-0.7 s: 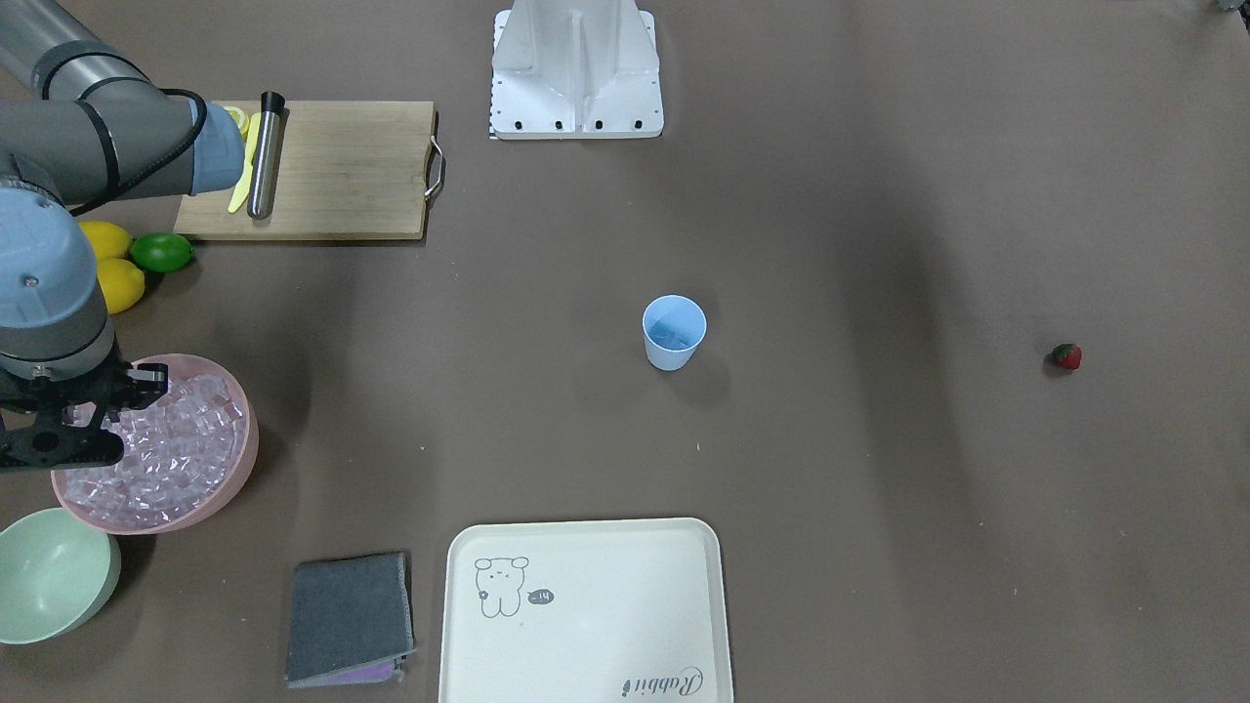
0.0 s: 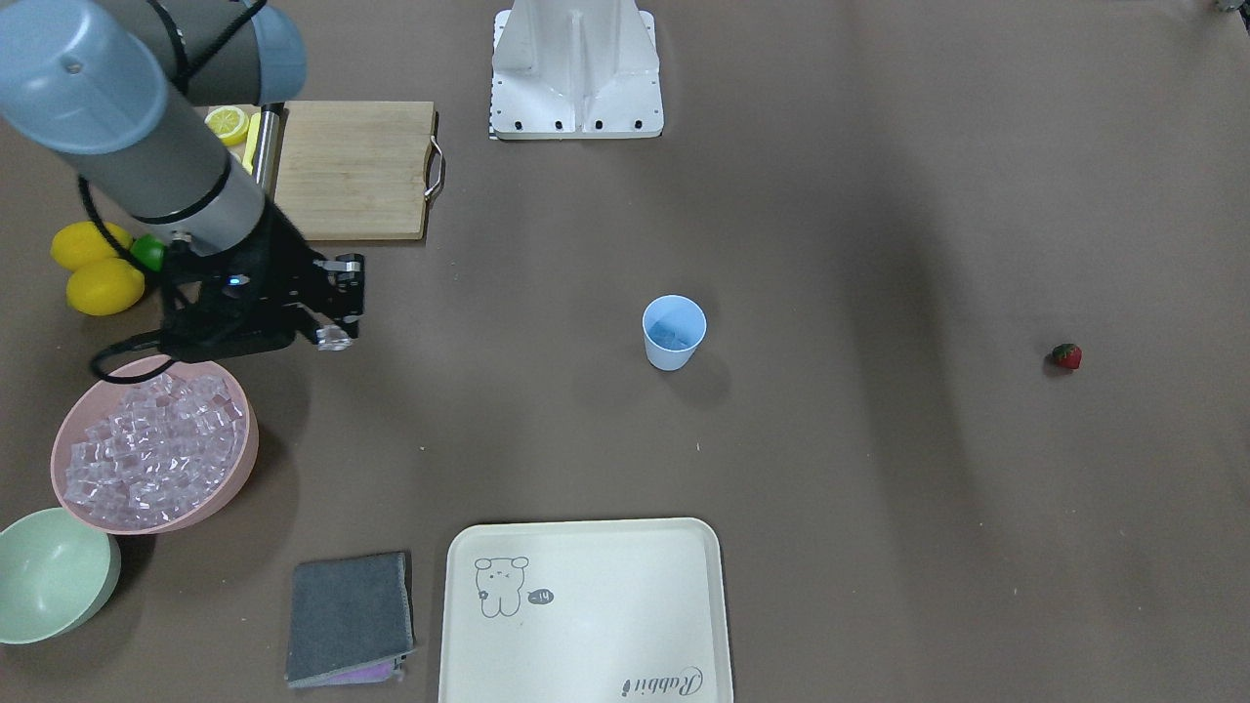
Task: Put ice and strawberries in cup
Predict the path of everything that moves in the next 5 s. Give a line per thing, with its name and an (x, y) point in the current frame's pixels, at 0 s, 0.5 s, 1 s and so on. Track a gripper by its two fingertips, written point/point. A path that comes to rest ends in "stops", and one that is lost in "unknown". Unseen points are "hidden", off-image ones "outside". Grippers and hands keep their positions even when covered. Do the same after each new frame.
clear ice cube: (332, 338) (522, 313) (616, 306) (647, 311) (666, 317) (668, 324) (669, 331) stops
left gripper: (318, 340)/(348, 332) (510, 315)/(537, 308) (604, 307)/(630, 301) (635, 312)/(660, 306) (623, 315)/(656, 308) (538, 316)/(591, 307) (454, 317)/(526, 306) (390, 319)/(476, 305) (374, 321)/(460, 307) (358, 323)/(444, 309) (343, 326)/(429, 312)
right gripper: outside outside outside outside outside outside outside (1155, 366)/(1230, 384) (1117, 363)/(1174, 377) (1078, 360)/(1119, 369) (1029, 355)/(1056, 361)

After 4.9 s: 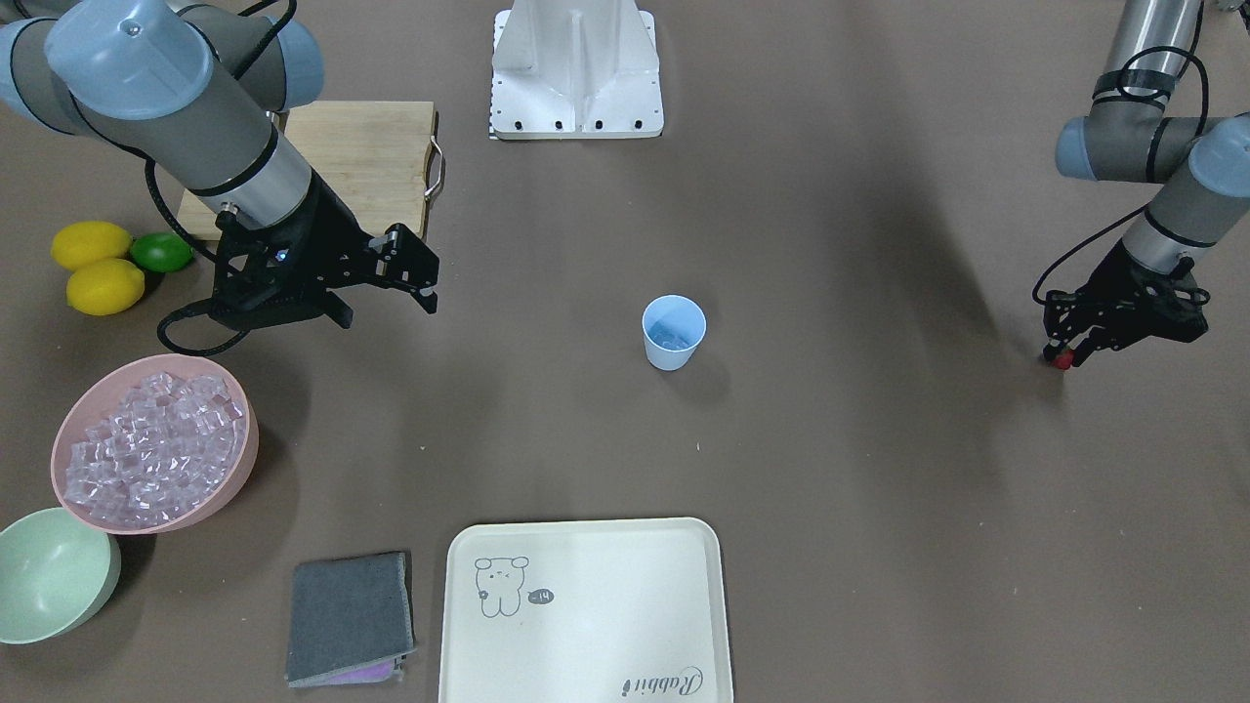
red strawberry: (1064, 357) (975, 346) (886, 336) (811, 330) (752, 330) (694, 330) (676, 330) stops
left gripper: (346, 324)/(432, 311) (333, 330)/(420, 318) (319, 337)/(408, 325) (307, 341)/(397, 330) (296, 345)/(386, 334) (285, 348)/(375, 338) (226, 359)/(318, 349) (146, 373)/(241, 362) (84, 383)/(180, 369) outside outside
right gripper: (1049, 357)/(1076, 363) (960, 345)/(988, 353) (872, 332)/(900, 343) (795, 322)/(829, 334) (730, 314)/(775, 327) (666, 305)/(721, 320) (762, 326)/(833, 348) (928, 359)/(1017, 391) (1033, 375)/(1129, 402) outside outside

